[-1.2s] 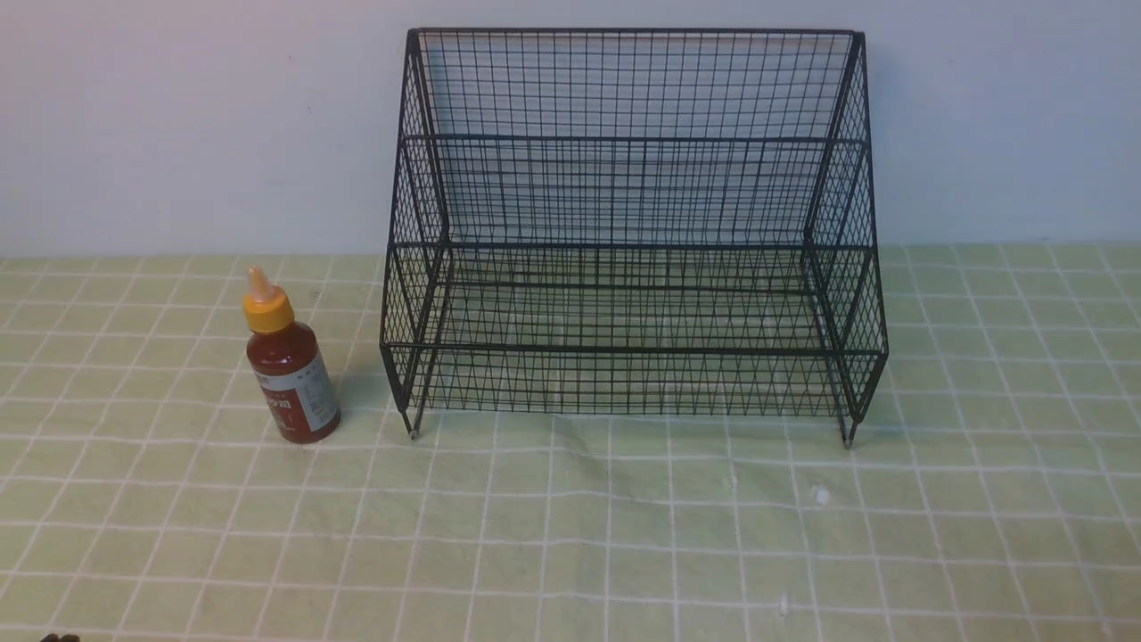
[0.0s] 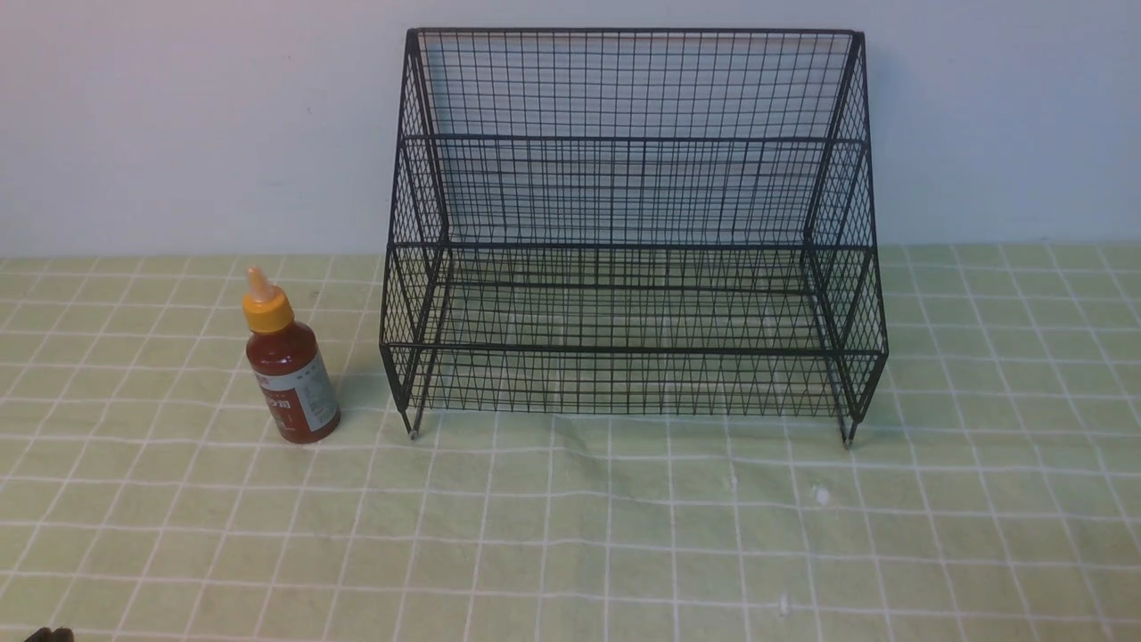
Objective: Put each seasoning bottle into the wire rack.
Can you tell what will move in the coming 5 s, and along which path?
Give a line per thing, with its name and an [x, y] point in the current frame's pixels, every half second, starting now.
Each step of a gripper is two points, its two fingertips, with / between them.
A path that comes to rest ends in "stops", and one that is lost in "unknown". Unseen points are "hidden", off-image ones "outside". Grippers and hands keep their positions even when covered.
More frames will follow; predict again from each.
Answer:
red sauce bottle with yellow cap: [287, 366] [287, 366] [287, 366] [287, 366] [287, 366] [287, 366] [223, 176] [312, 178] [443, 239] [475, 281] [481, 312]
robot's left gripper: outside outside outside/[4, 339] [166, 205]/[245, 203] [220, 224]/[295, 213] [273, 287]/[305, 284] [176, 66]/[220, 67] [405, 45]/[442, 48] [465, 137]/[497, 140] [479, 219]/[509, 223] [421, 163]/[473, 179]

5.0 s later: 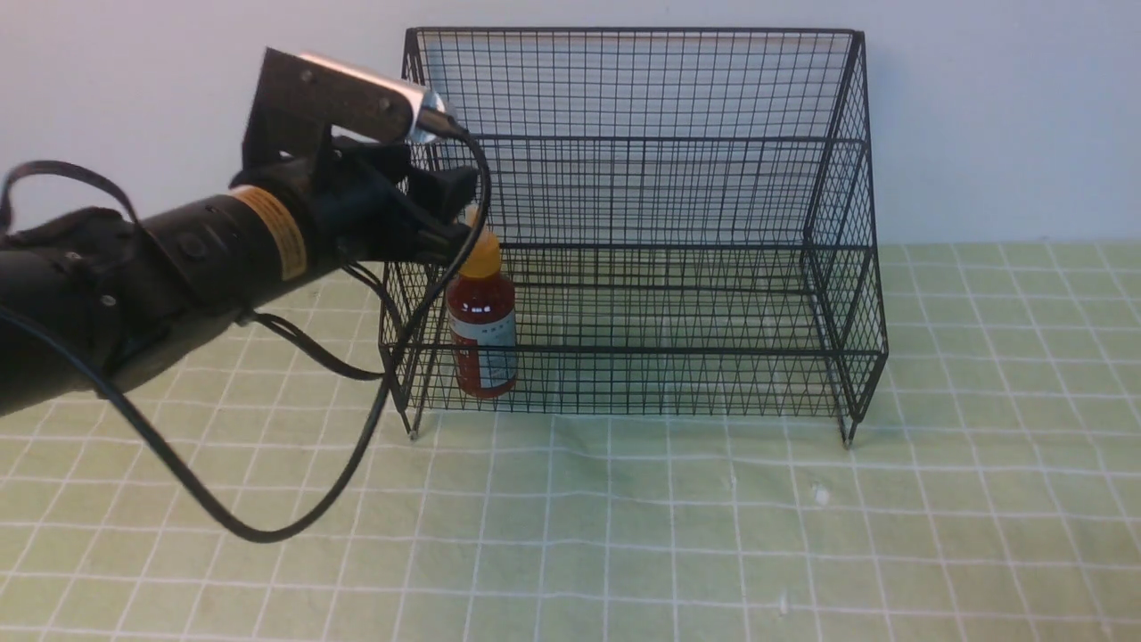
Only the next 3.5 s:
robot's left gripper: [421, 163]/[473, 179] [151, 303]/[151, 303] [174, 355]/[175, 355] outside outside outside stops

